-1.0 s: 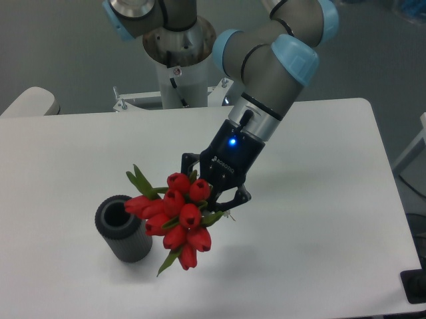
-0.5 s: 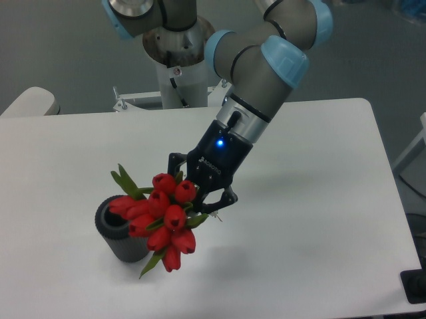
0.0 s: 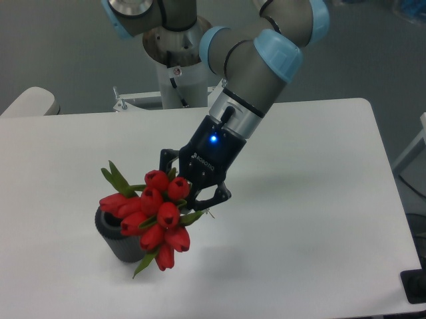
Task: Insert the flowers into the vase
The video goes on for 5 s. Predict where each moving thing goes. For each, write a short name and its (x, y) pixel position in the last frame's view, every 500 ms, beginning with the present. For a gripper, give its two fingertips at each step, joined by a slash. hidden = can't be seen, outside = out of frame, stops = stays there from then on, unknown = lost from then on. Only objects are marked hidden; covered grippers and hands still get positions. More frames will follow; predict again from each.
red tulip bouquet: (152, 217) (142, 211) (113, 178) (84, 156) (65, 150) (60, 155) (69, 169) (76, 184) (82, 198) (96, 204) (111, 207)
gripper: (171, 221)/(161, 214) (164, 219)/(153, 211) (127, 201)/(117, 189) (94, 186)/(85, 173) (77, 181)/(69, 168) (74, 185)/(67, 172) (81, 195)/(76, 183) (91, 208)/(85, 197) (93, 220)/(87, 206) (102, 224)/(93, 205) (120, 230)/(100, 192)

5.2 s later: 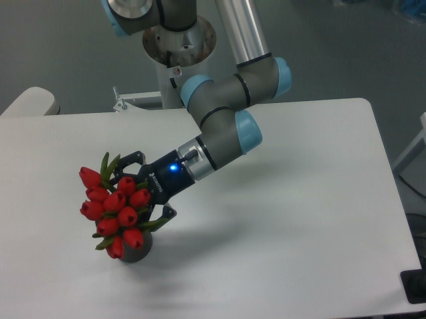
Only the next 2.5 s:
gripper: (123, 229)/(102, 190) (141, 225)/(118, 189) (168, 221)/(143, 188) (237, 203)/(204, 178) (310, 193)/(276, 174) (346, 184)/(316, 159)

